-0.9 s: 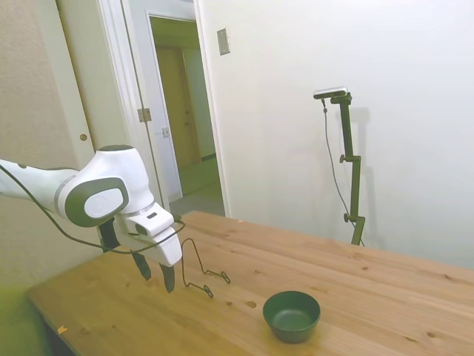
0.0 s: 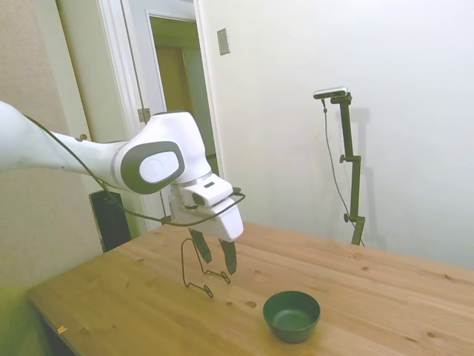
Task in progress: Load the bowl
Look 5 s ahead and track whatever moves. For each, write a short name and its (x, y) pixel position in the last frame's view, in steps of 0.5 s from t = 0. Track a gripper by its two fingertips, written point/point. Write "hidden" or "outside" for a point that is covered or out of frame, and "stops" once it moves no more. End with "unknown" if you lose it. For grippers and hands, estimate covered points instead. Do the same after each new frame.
dark green bowl: (292, 317) (292, 317) (292, 317) (292, 317) (292, 317) (291, 315) (287, 312) (284, 309) (268, 296) (243, 276) (217, 256)
gripper: (230, 270)/(208, 260) (277, 281)/(252, 271) (283, 299)/(258, 289) (283, 300)/(259, 292) (286, 307)/(262, 299) (280, 305)/(265, 300) (273, 302)/(268, 300) (270, 301)/(270, 301) (228, 249)/(228, 249) (191, 232)/(191, 232) (194, 227)/(194, 227)

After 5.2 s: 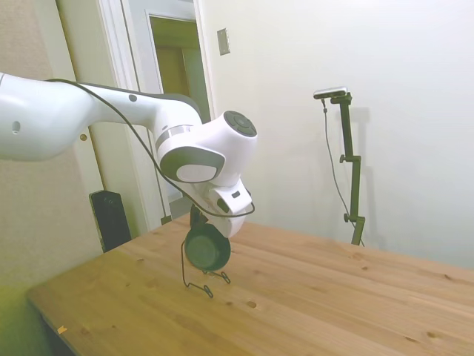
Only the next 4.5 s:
dark green bowl: (207, 248) (204, 253) (201, 257) (198, 254) (193, 252) (196, 257) (203, 265) stops
gripper: (194, 228)/(194, 228) (195, 234)/(195, 234) (187, 239)/(187, 239) (187, 231)/(187, 231) (184, 233)/(184, 233) (192, 235)/(192, 235) (202, 246)/(202, 246) (203, 245)/(203, 245) (200, 246)/(199, 243) (202, 249)/(196, 238)

